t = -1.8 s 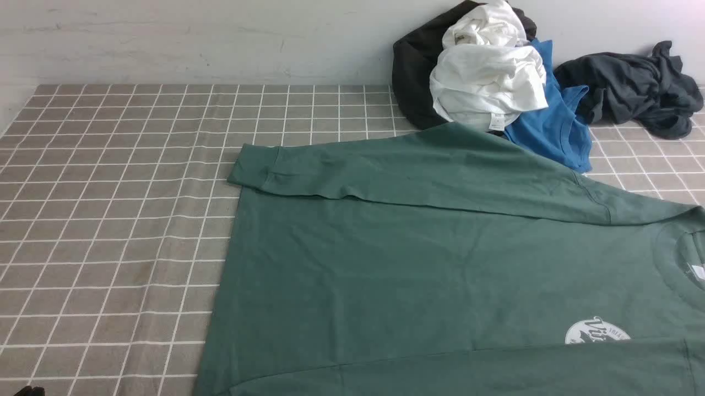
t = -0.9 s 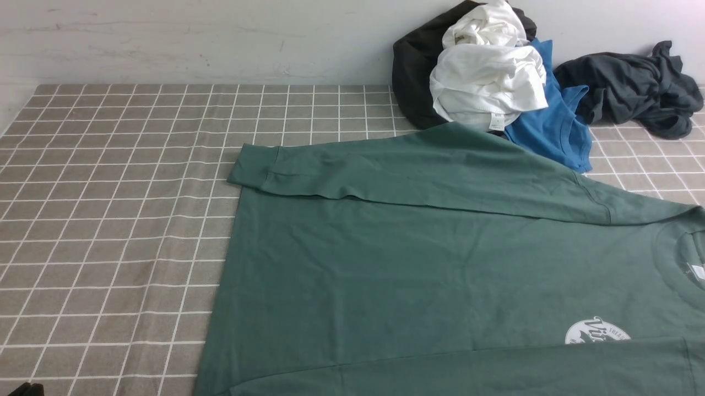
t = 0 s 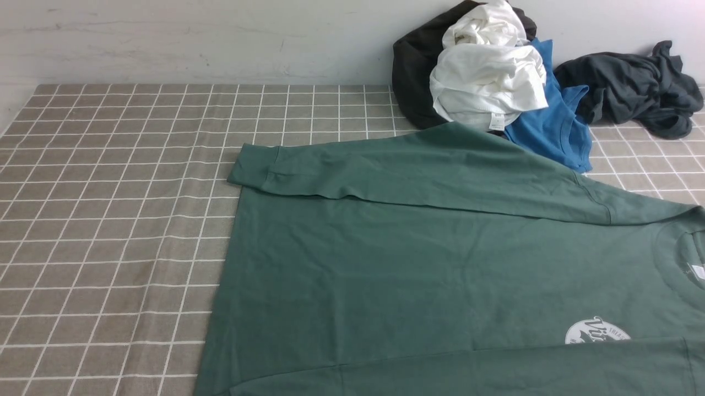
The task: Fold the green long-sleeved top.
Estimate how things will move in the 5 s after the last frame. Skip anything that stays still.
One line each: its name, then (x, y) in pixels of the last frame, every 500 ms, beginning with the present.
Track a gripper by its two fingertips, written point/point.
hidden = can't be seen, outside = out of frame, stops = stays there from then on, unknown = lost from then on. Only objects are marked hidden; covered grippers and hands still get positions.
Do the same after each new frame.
robot's left gripper: outside (97, 316)/(97, 316) outside outside outside (235, 310)/(235, 310) outside outside (217, 284)/(219, 284) (236, 232)/(238, 232) (242, 202)/(253, 204)
robot's right gripper: outside outside (558, 337)/(558, 337) (552, 331)/(552, 331) (550, 327)/(550, 327) (550, 327)/(550, 327) (552, 333)/(553, 333) (550, 329)/(551, 329) (556, 328)/(556, 328) (593, 308)/(594, 307) (615, 290)/(621, 288)

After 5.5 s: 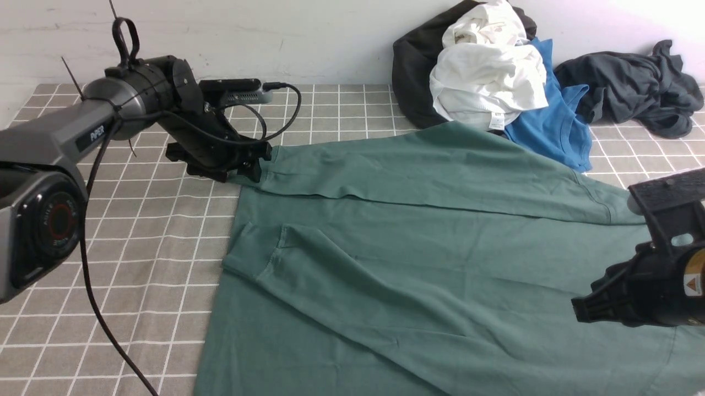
green long-sleeved top: (454, 277) (453, 277) (452, 280) (451, 286) (449, 286) (449, 286) (448, 286) (445, 287) (443, 288) (442, 278) (439, 226)
robot's left gripper: (233, 177)/(262, 177) (245, 156)/(248, 156) (220, 204)/(223, 204) (202, 290)/(210, 291) (190, 373)/outside outside outside outside outside (198, 392)/(199, 394) (231, 160)/(233, 161)
robot's right gripper: (603, 292)/(609, 290) (602, 291)/(608, 290) (614, 299)/(620, 297) (617, 299)/(623, 297) (592, 338)/(597, 336) (544, 351)/(548, 348) (544, 345)/(548, 341) (601, 361)/(614, 330) outside/(661, 395) (667, 394)/(668, 392) (675, 222)/(676, 221)

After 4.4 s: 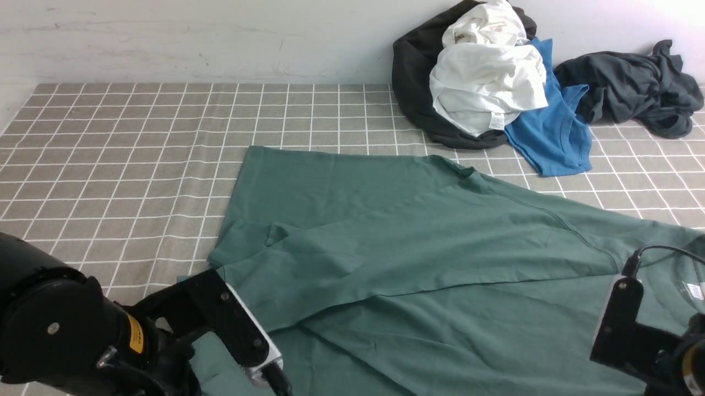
green long-sleeved top: (443, 288) (440, 236) (441, 219) (443, 220) (443, 220) (443, 220) (443, 219) (443, 218) (443, 218) (436, 215) (430, 212)
robot's left gripper: outside (226, 200)/(228, 201) (259, 129)/(260, 129) (239, 131)/(266, 138) (262, 51)/(263, 51) (139, 128)/(139, 128) (104, 240)/(104, 240) (73, 219)/(73, 219) (44, 206)/(44, 206) stops
robot's right gripper: outside (679, 264)/(680, 263) (614, 168)/(615, 167) (596, 177)/(618, 164) (501, 210)/(501, 210) (484, 161)/(484, 161) (454, 170)/(454, 170) (631, 100)/(633, 99) outside (704, 251)/outside (635, 120)/(637, 120)

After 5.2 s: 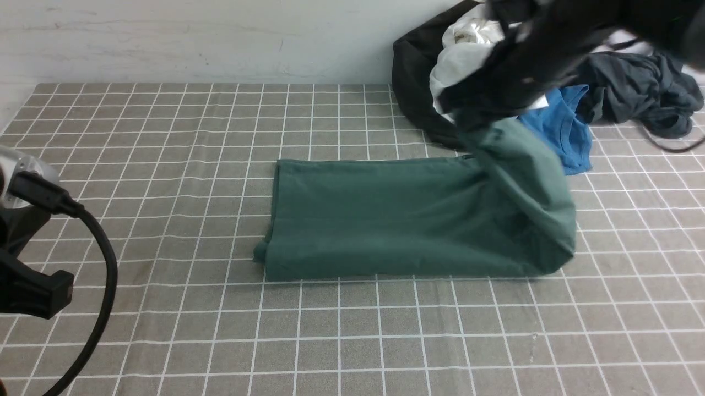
green long-sleeved top: (427, 211) (405, 215) (383, 219) stops
robot's left gripper: (44, 206)/(44, 206) (48, 208)/(48, 208) (48, 209)/(48, 209) (49, 210)/(49, 210) (51, 210)/(51, 210) (51, 211)/(51, 211) (42, 205)/(42, 205) outside outside stops
robot's right gripper: (468, 123)/(470, 122) (287, 199)/(297, 194) (312, 182)/(330, 169) (242, 178)/(243, 178) (334, 180)/(335, 180) (299, 210)/(299, 210) (253, 198)/(253, 198) outside (684, 3)/(684, 3) (636, 325)/(636, 325) outside

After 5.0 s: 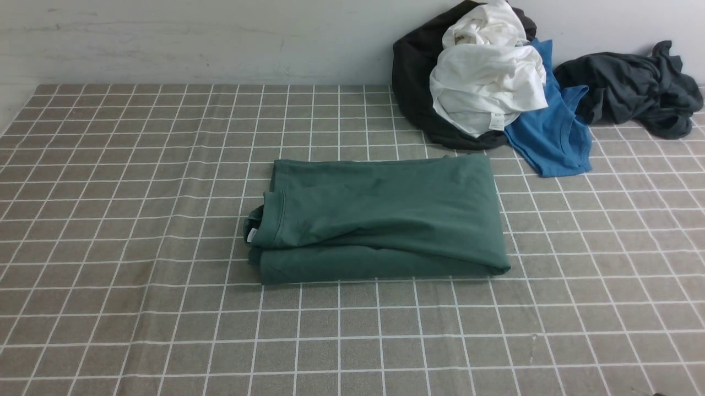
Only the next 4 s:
robot's left gripper: outside outside outside outside outside (40, 387)/(40, 387) outside stops

